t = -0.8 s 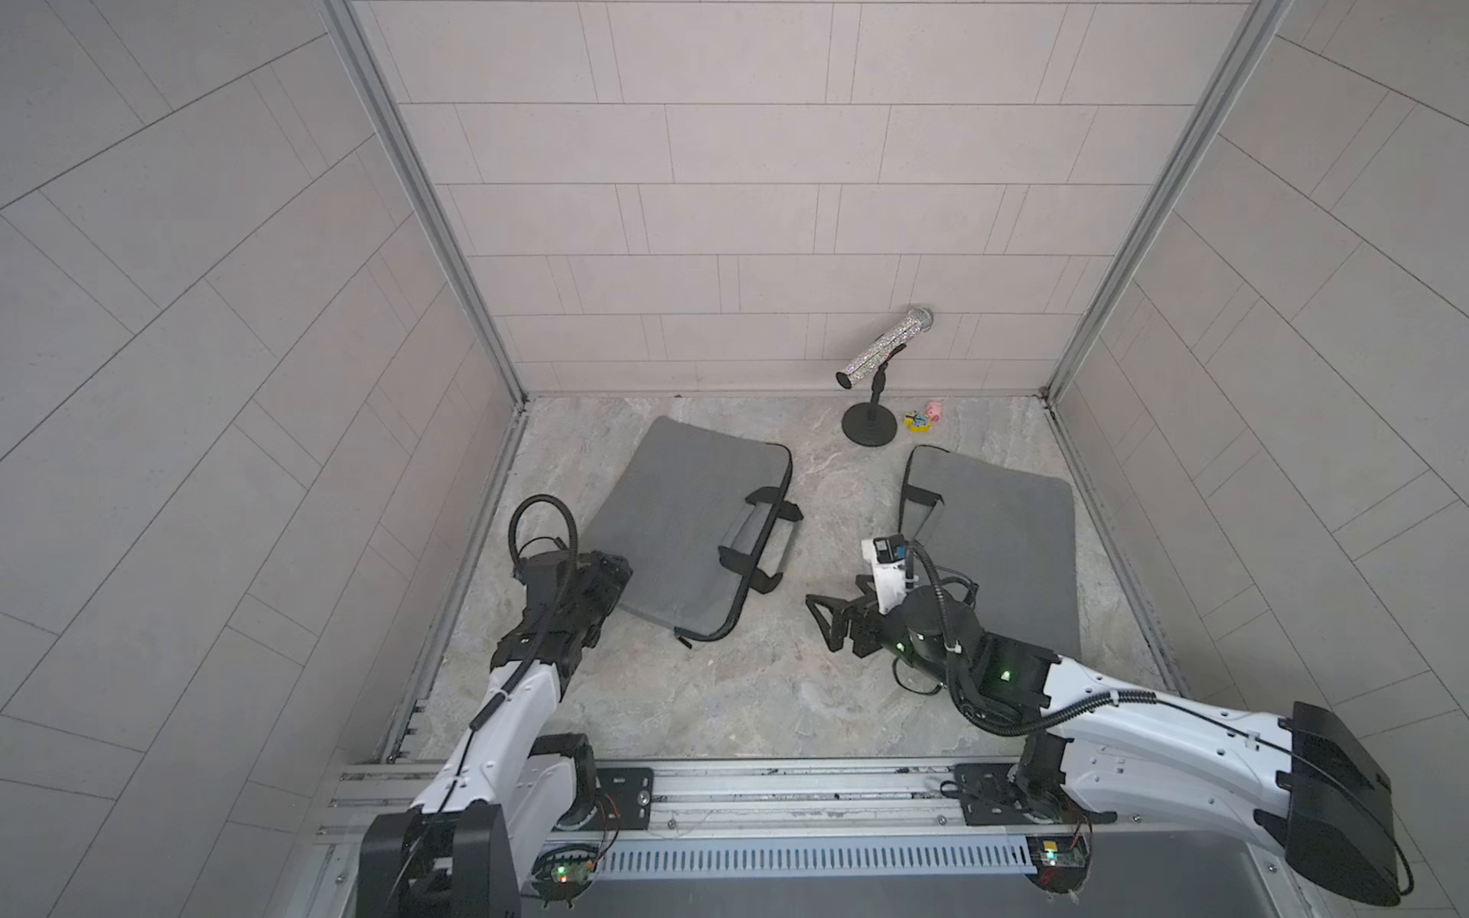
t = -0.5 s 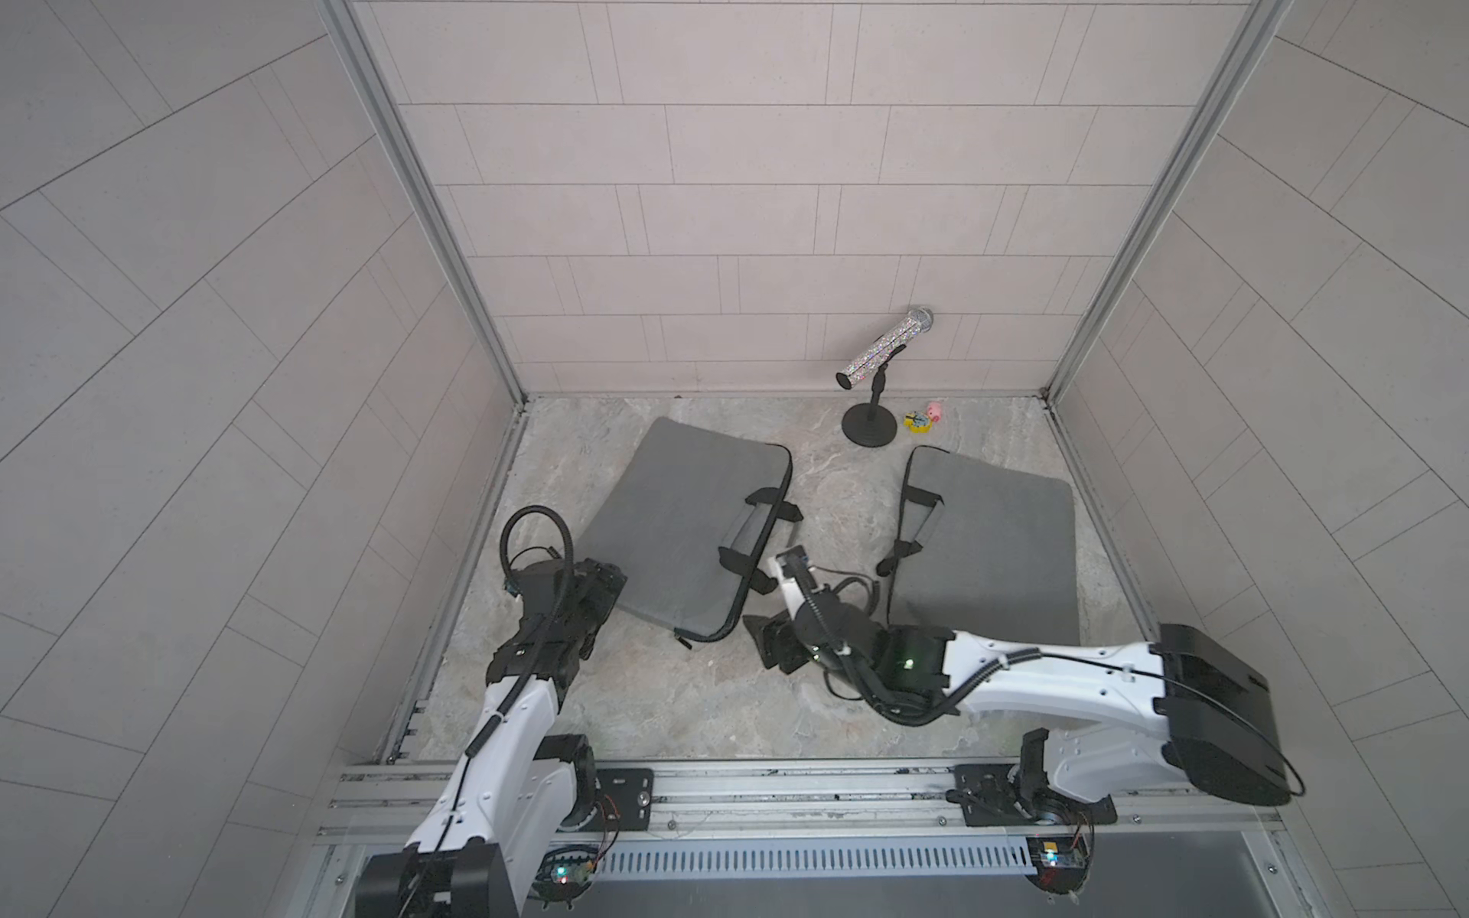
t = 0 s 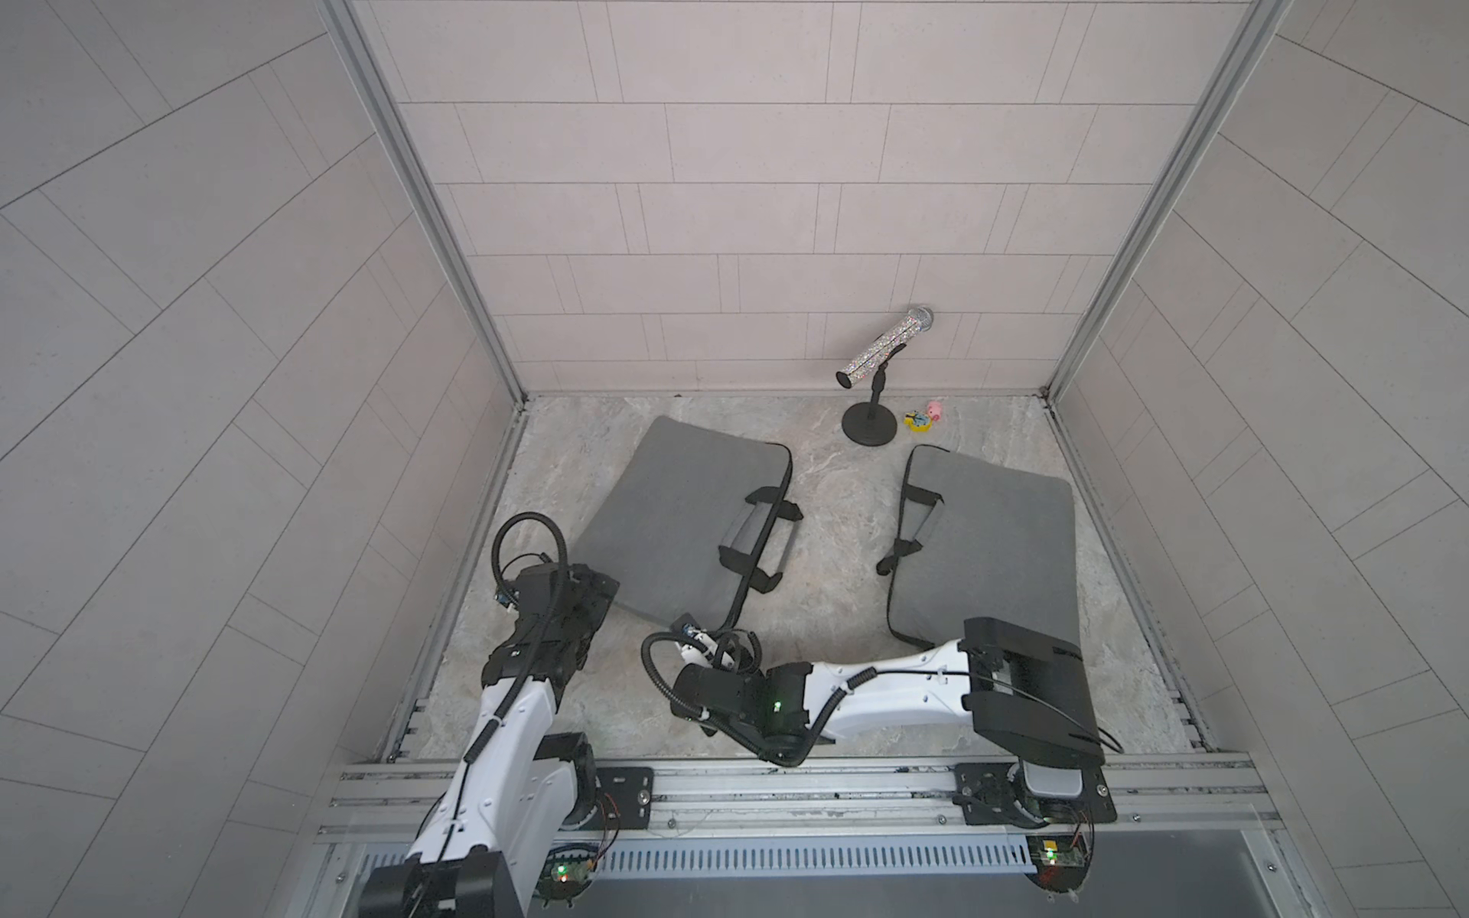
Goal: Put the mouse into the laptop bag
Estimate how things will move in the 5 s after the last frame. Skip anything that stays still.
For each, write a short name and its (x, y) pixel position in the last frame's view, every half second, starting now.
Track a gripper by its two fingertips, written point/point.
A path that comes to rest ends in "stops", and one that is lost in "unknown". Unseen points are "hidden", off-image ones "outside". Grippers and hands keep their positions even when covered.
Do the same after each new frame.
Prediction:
left gripper: (608, 576)/(599, 597) (601, 578)/(592, 599) (604, 578)/(595, 599) (604, 578)/(595, 599) (629, 597)/(636, 643) (645, 615)/(634, 647) (647, 599)/(632, 621) (638, 574)/(620, 612) (659, 589)/(644, 635) (689, 621)/(676, 654) (678, 621)/(663, 641)
right gripper: (684, 649)/(702, 643) (666, 640)/(684, 638) (650, 627)/(668, 624) (647, 622)/(666, 622) (659, 645)/(682, 633) (684, 654)/(707, 643) (710, 648)/(732, 636) (708, 645)/(729, 635) (702, 647)/(722, 637) (716, 647)/(734, 634) (745, 621)/(763, 607)

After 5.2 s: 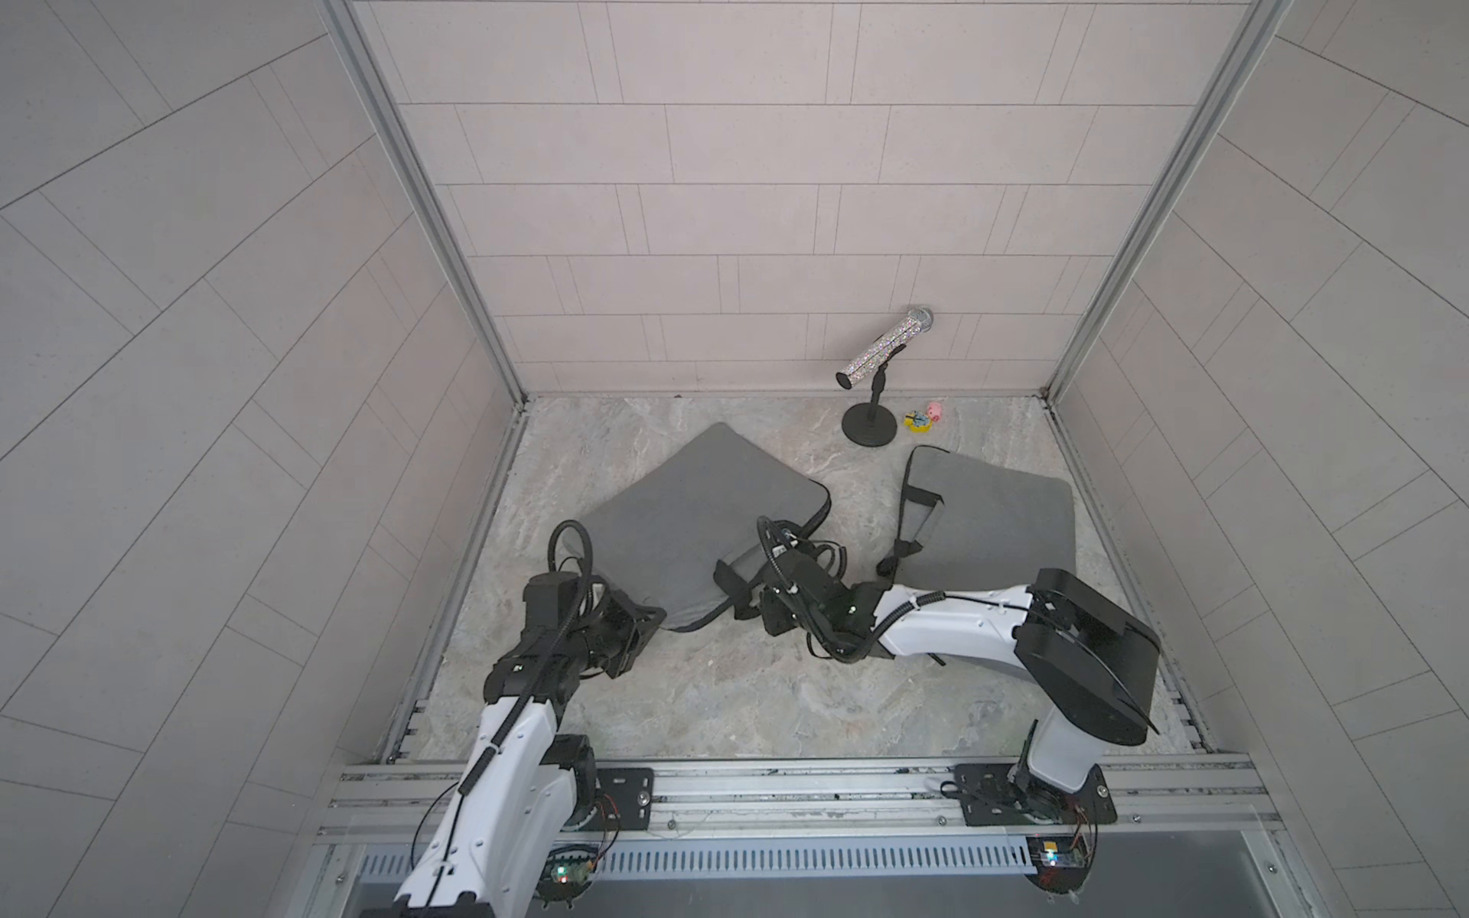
grey laptop bag with black handles: (702, 519) (705, 537) (771, 505) (764, 505) (761, 509) (748, 507) (718, 505) stops
left gripper: (663, 613)/(650, 633) (613, 606)/(601, 622) (666, 466)/(640, 512) (733, 588)/(703, 626) (742, 594)/(727, 617) (697, 574)/(680, 595) (580, 537)/(574, 561) (562, 572)/(588, 595) (571, 550)/(603, 566) (579, 528)/(618, 537) (583, 521)/(624, 528)
right gripper: (757, 599)/(776, 585) (824, 585)/(840, 574) (815, 620)/(833, 608) (768, 630)/(787, 618) (764, 638)/(783, 627) (791, 619)/(814, 610) (892, 568)/(937, 565) (1001, 550)/(1066, 563) (982, 535)/(1047, 545) (963, 520)/(1029, 526) (963, 521)/(1035, 528)

